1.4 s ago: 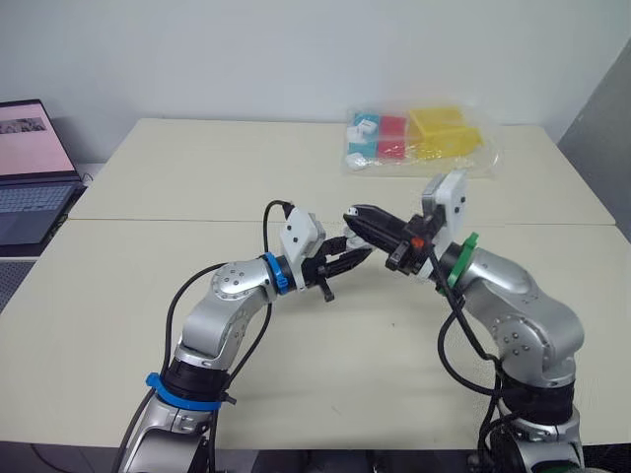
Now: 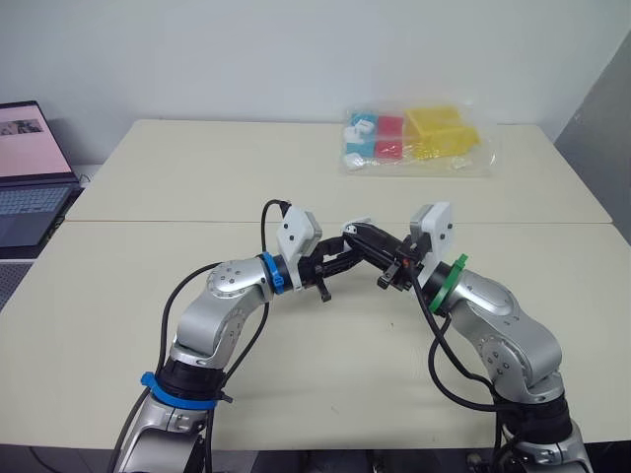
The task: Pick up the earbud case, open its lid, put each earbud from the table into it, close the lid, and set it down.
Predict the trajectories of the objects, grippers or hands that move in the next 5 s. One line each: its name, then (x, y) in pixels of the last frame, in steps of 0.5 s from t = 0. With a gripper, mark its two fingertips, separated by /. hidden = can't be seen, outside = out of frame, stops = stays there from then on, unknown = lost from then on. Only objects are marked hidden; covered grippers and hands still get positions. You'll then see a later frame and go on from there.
white earbud case: (357, 235) (357, 235) (356, 235) (357, 234) (358, 235) (361, 238) (362, 241) (364, 247) (365, 253) (362, 257) (365, 274)
white earbud: (350, 230) (351, 234) (351, 236) (353, 238) (355, 239) (356, 242) (357, 245) hidden hidden hidden hidden
left gripper: (360, 239)/(369, 250) (360, 240)/(369, 251) (360, 240)/(369, 251) (360, 239)/(368, 250) (360, 239)/(369, 250) (362, 242)/(370, 253) (363, 245)/(371, 258) (364, 248)/(372, 260) (365, 251)/(373, 263) (362, 253)/(370, 266) (368, 271)/(373, 282)
right gripper: (342, 234)/(350, 224) (340, 240)/(351, 227) (337, 249)/(354, 229) (349, 246)/(369, 225) (371, 227)/(390, 204) (380, 199)/(389, 186) (367, 204)/(370, 200) (360, 225)/(362, 221) (364, 236)/(366, 232) (385, 232)/(387, 228) (410, 253)/(412, 249)

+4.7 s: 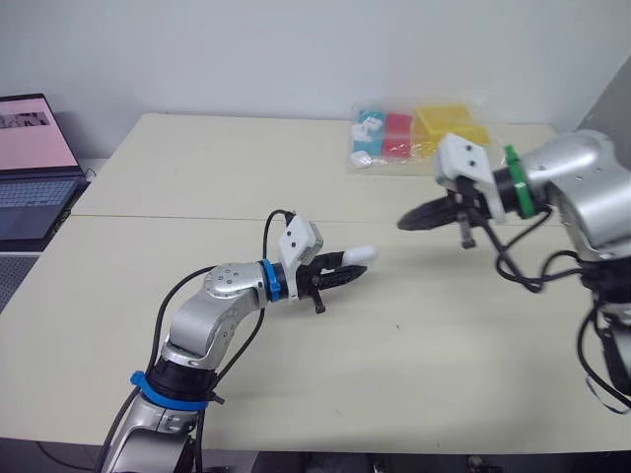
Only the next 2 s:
white earbud case: (360, 258) (369, 284) (370, 298) stops
left gripper: (360, 254)/(368, 267) (373, 282)/(377, 291) (380, 294)/(384, 304) (351, 284)/(359, 303) (275, 266)/(291, 301)
right gripper: (397, 227)/(399, 223) (419, 271)/(421, 267) (430, 292)/(432, 288) (434, 291)/(435, 278) (446, 298)/(444, 262)

